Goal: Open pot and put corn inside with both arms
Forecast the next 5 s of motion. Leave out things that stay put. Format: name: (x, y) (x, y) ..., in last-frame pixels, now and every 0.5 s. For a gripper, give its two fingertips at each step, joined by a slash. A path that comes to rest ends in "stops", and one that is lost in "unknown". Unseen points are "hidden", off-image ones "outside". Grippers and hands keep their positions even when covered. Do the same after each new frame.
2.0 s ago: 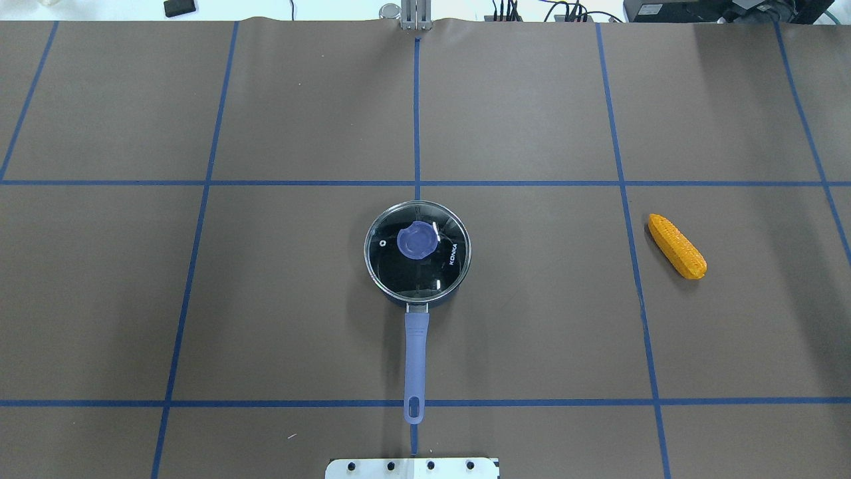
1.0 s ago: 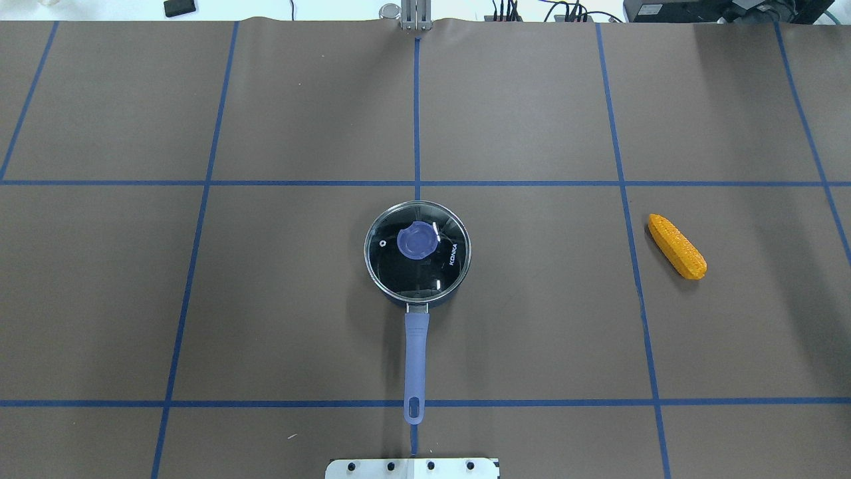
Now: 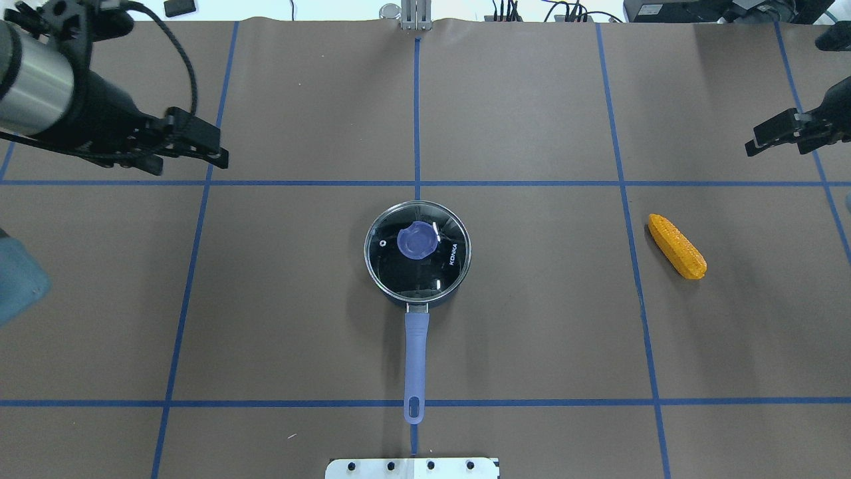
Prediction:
yellow corn cob: (677, 246) (677, 246) (677, 246) (677, 246) (677, 246) (678, 246) (681, 244) (682, 240) (683, 228) (683, 204) (681, 193)
robot's left gripper: (165, 167)/(225, 161) (272, 230)/(339, 225) (341, 229)/(406, 222) (371, 217)/(434, 210) (373, 210)/(435, 204) (375, 204)/(435, 198) (378, 203)/(435, 197) (378, 205)/(434, 199) (382, 222)/(438, 218) (390, 244)/(445, 241) (396, 245)/(443, 242)
robot's right gripper: (748, 151)/(796, 149) (690, 187)/(737, 179) (665, 212)/(709, 200) (646, 226)/(686, 213) (644, 235)/(684, 223) (658, 246)/(697, 234) (663, 250)/(685, 243) (661, 249)/(679, 243) (666, 235)/(685, 230) (662, 207)/(682, 203) (661, 198)/(681, 195)

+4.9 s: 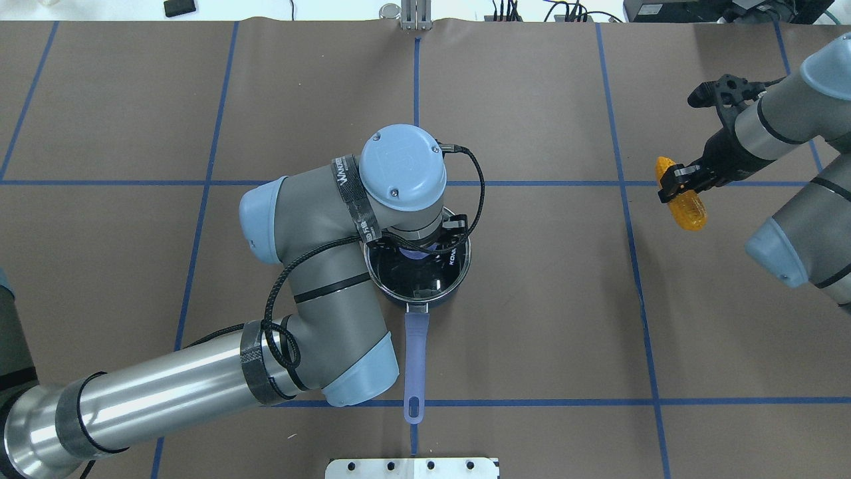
glass pot lid with blue knob: (418, 250) (419, 248) (374, 225) (284, 198) (184, 170) (117, 168) (78, 191) (50, 216) (43, 228) (45, 230) (64, 233)
yellow corn cob: (681, 193) (681, 193) (661, 179) (624, 176) (583, 177) (522, 199) (450, 263) (428, 280) (421, 266) (420, 244) (419, 242)
robot's left gripper: (395, 245)/(444, 242) (403, 242)/(441, 240) (363, 219)/(403, 219) (256, 179)/(295, 185) (161, 155)/(197, 165) (97, 154)/(128, 167) (57, 179)/(84, 193) (26, 206)/(54, 219) (18, 217)/(47, 230) (22, 220)/(50, 233) (44, 223)/(71, 236)
robot's right gripper: (661, 199)/(681, 195) (661, 198)/(681, 194) (644, 186)/(665, 183) (605, 173)/(628, 170) (562, 174)/(587, 174) (506, 191)/(532, 193) (438, 250)/(464, 252) (414, 274)/(440, 276) (410, 259)/(435, 260) (409, 236)/(433, 237) (409, 231)/(433, 233)

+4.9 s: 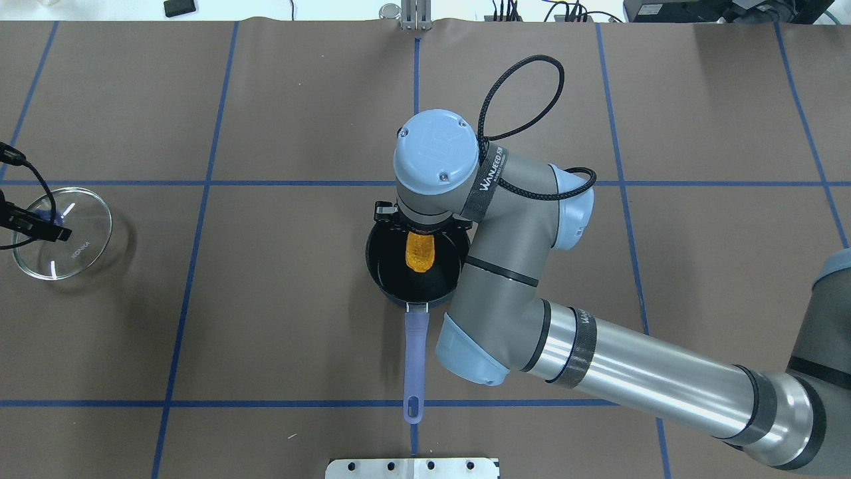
glass pot lid with blue knob: (62, 233) (69, 235) (76, 237) stops
yellow corn cob: (420, 241) (413, 251) (405, 261) stops
robot's left gripper: (40, 222)/(67, 235) (52, 225)/(79, 238) (55, 226)/(81, 239) (53, 223)/(84, 239) (53, 217)/(90, 236) (23, 179)/(59, 198) outside outside outside outside outside
robot's right gripper: (409, 232)/(433, 233) (407, 231)/(431, 233) (398, 228)/(441, 231) (393, 226)/(446, 229) (407, 195)/(462, 197) (523, 120)/(578, 119) (647, 89)/(701, 83) (756, 98)/(810, 93) (834, 116)/outside outside outside

